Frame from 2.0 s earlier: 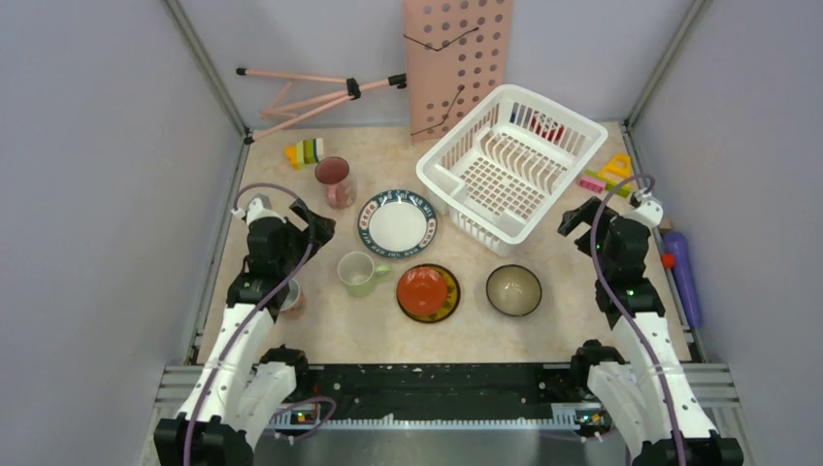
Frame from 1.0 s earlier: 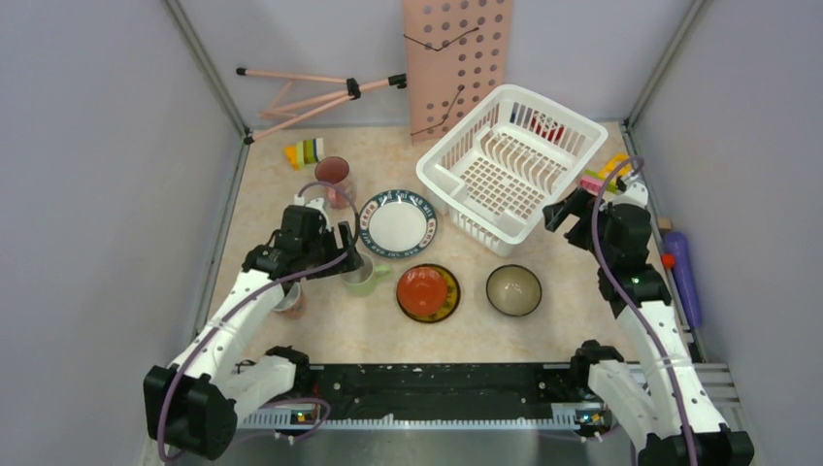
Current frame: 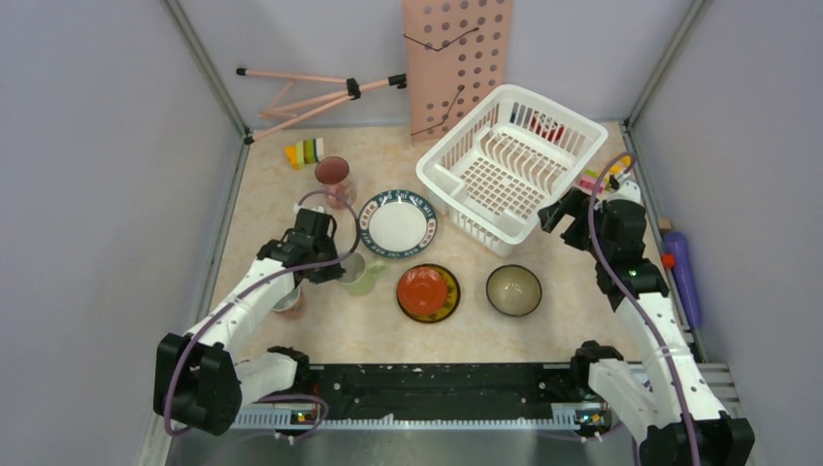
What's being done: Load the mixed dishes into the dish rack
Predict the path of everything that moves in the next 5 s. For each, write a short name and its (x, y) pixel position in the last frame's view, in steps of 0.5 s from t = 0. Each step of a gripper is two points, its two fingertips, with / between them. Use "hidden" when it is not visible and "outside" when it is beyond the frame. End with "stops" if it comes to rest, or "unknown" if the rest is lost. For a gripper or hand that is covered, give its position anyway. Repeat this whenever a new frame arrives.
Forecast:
light green mug: (358, 273) (326, 268) (305, 262) stops
salmon pink mug: (288, 299) (285, 301) (267, 318) (240, 348) (240, 348) (240, 348) hidden hidden (240, 348) stops
white plate with green patterned rim: (397, 223) (397, 223) (397, 223) (397, 223) (397, 223) (397, 223) (397, 223) (395, 223) (387, 218) (376, 193) (387, 164)
robot's left gripper: (337, 275)/(339, 275) (302, 273)/(303, 272) (277, 275)/(298, 260) (275, 250)/(303, 230) (329, 235)/(354, 219) (361, 270)/(378, 243) (371, 258)/(383, 236) (372, 245)/(373, 244) (360, 241)/(360, 241) (339, 210)/(339, 210) (350, 171)/(350, 171)
robot's right gripper: (541, 211)/(573, 225) (543, 208)/(574, 224) (542, 207)/(573, 224) (543, 207)/(574, 225) (542, 206)/(573, 224) (545, 203)/(575, 222) (545, 203)/(575, 222) (547, 202)/(577, 222) (548, 202)/(578, 221) (547, 200)/(577, 220) (537, 209)/(553, 221)

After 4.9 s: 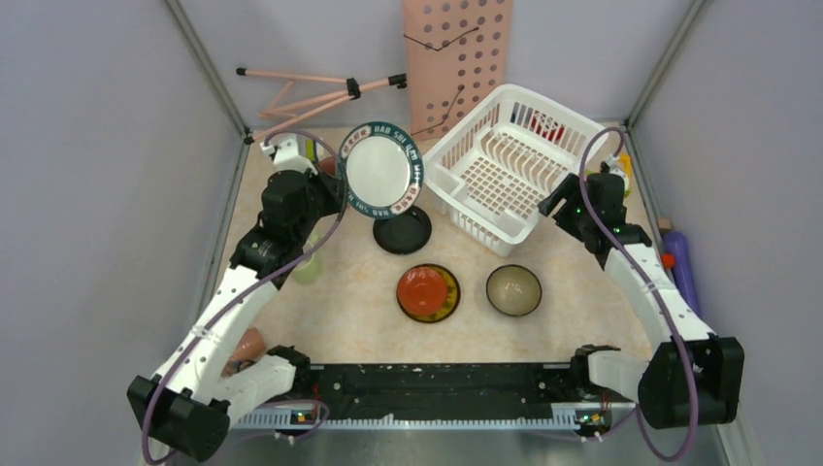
white plate with green patterned rim: (379, 170) (420, 139) (456, 112) (473, 116) (492, 110) (487, 120) stops
robot's left gripper: (344, 182)/(344, 182) (383, 146)/(383, 146) (420, 115)/(420, 115) (441, 116)/(441, 116) (467, 110)/(467, 110) (469, 128)/(470, 128) (454, 128)/(479, 136) (421, 114)/(456, 117) (304, 204)/(340, 191) (243, 284)/(273, 254) (219, 341)/(233, 306)
robot's right gripper: (540, 205)/(562, 220) (526, 218)/(531, 222) (522, 224)/(525, 227) (515, 219)/(535, 237) (532, 211)/(554, 228) (539, 206)/(562, 225) (540, 207)/(568, 229) (540, 187)/(573, 203) (439, 225)/(469, 212) (380, 267)/(401, 246) (407, 257)/(430, 234)

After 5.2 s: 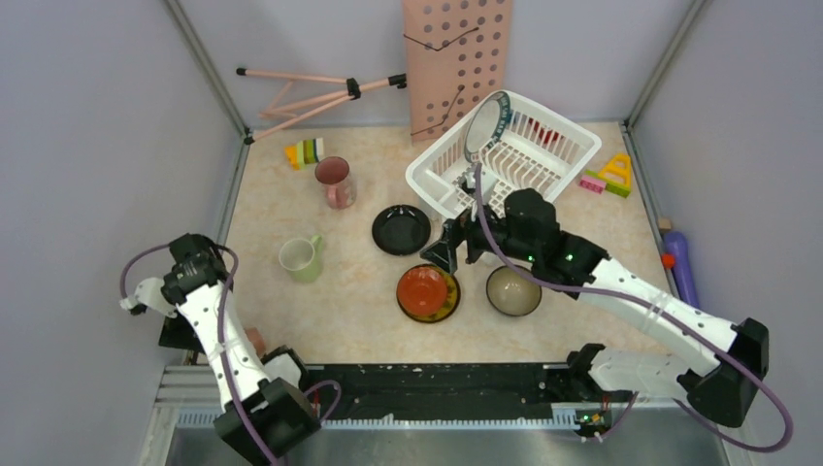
salmon pink mug: (238, 349) (238, 349) (233, 346) (231, 337) (232, 309) (245, 295) (220, 311) (201, 328) (204, 329) (210, 326) (222, 308)
robot's left gripper: (208, 353)/(216, 315) (209, 364)/(210, 328) (232, 370)/(231, 338) (233, 368)/(230, 338) (235, 322)/(227, 287) (259, 315)/(248, 283) (263, 297)/(262, 285) (213, 314)/(215, 273) (202, 342)/(208, 307) (201, 338)/(207, 305) (219, 336)/(220, 309)
robot's right gripper: (421, 252)/(445, 228) (435, 266)/(457, 241) (435, 271)/(456, 245) (435, 270)/(457, 244) (438, 259)/(464, 236) (436, 254)/(464, 234) (432, 253)/(460, 235) (429, 254)/(457, 236) (424, 251)/(450, 231) stops

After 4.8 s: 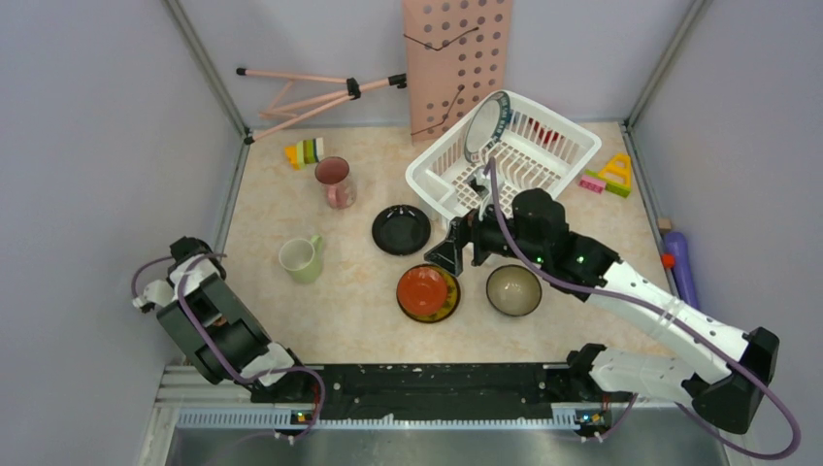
salmon pink mug: (212, 322) (236, 289) (290, 232) (347, 200) (386, 186) (393, 188) (392, 187) (415, 188) (461, 152) (486, 149) (484, 169)
robot's left gripper: (211, 341)/(214, 316) (244, 310)/(245, 280) (297, 246)/(293, 215) (374, 222)/(372, 192) (400, 210)/(396, 179) (405, 212)/(401, 181) (404, 215)/(400, 184) (383, 199)/(378, 161) (352, 186)/(368, 156) (371, 187)/(402, 175) (376, 183)/(407, 177)
robot's right gripper: (426, 253)/(449, 233) (427, 251)/(452, 231) (405, 222)/(432, 217) (385, 207)/(418, 201) (385, 204)/(419, 199) (383, 202)/(418, 198) (386, 202)/(408, 198) (413, 194)/(436, 193) (450, 154)/(476, 160) (484, 148)/(507, 162) (476, 163)/(498, 175)

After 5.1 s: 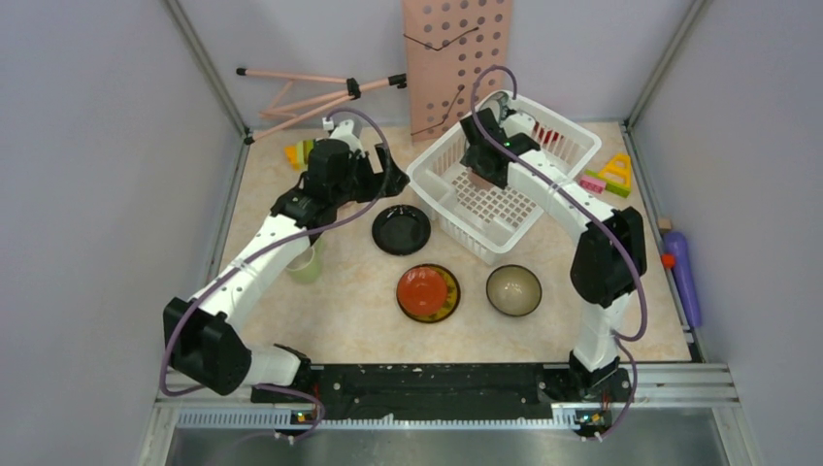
salmon pink mug: (484, 171) (477, 202) (476, 215) (468, 220) (467, 220) (467, 220) (463, 222) (445, 228) stops
white plate with green patterned rim: (487, 126) (487, 126) (487, 126) (487, 129) (487, 129) (487, 129) (489, 131) (497, 142) stops
white plastic dish rack: (503, 174) (503, 174) (504, 174) (502, 178) (502, 178) (502, 178) (501, 180) (499, 193) stops
robot's left gripper: (376, 184)/(407, 178) (370, 199)/(402, 194) (370, 201)/(402, 196) (374, 205)/(406, 202) (367, 214)/(398, 212) (352, 220)/(384, 216) (348, 224)/(380, 218) (345, 227)/(377, 221) (348, 235)/(379, 230) (359, 242)/(387, 238) (361, 242)/(390, 239)
robot's right gripper: (475, 163)/(497, 176) (468, 193)/(493, 199) (460, 217)/(484, 214) (450, 217)/(480, 214) (453, 209)/(482, 201) (457, 243)/(483, 230) (450, 252)/(472, 240) (426, 257)/(442, 247) (432, 247)/(462, 233) (484, 284)/(519, 277) (483, 308)/(514, 304)

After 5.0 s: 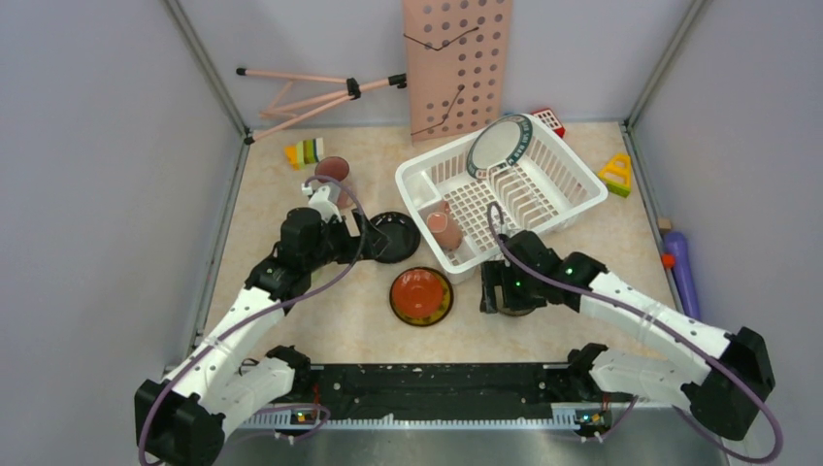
blue bowl with beige interior: (513, 290) (513, 290) (514, 292) (487, 296) (440, 241) (450, 164) (462, 153) (465, 152) (469, 152) (472, 150) (475, 148)
robot's left gripper: (361, 242)/(389, 239) (357, 243)/(386, 240) (353, 241)/(383, 237) (355, 241)/(384, 238) (350, 232)/(379, 230) (353, 209)/(385, 213) (391, 164)/(423, 191) (430, 152)/(455, 185) (445, 152)/(469, 187) (448, 147)/(474, 182) (452, 146)/(474, 178)
robot's right gripper: (482, 308)/(514, 304) (477, 304)/(501, 297) (488, 301)/(489, 300) (469, 298)/(470, 298) (436, 236)/(436, 236) (454, 152)/(455, 152) (471, 136)/(471, 137) (473, 136)/(473, 136) (475, 138)/(475, 139) stops

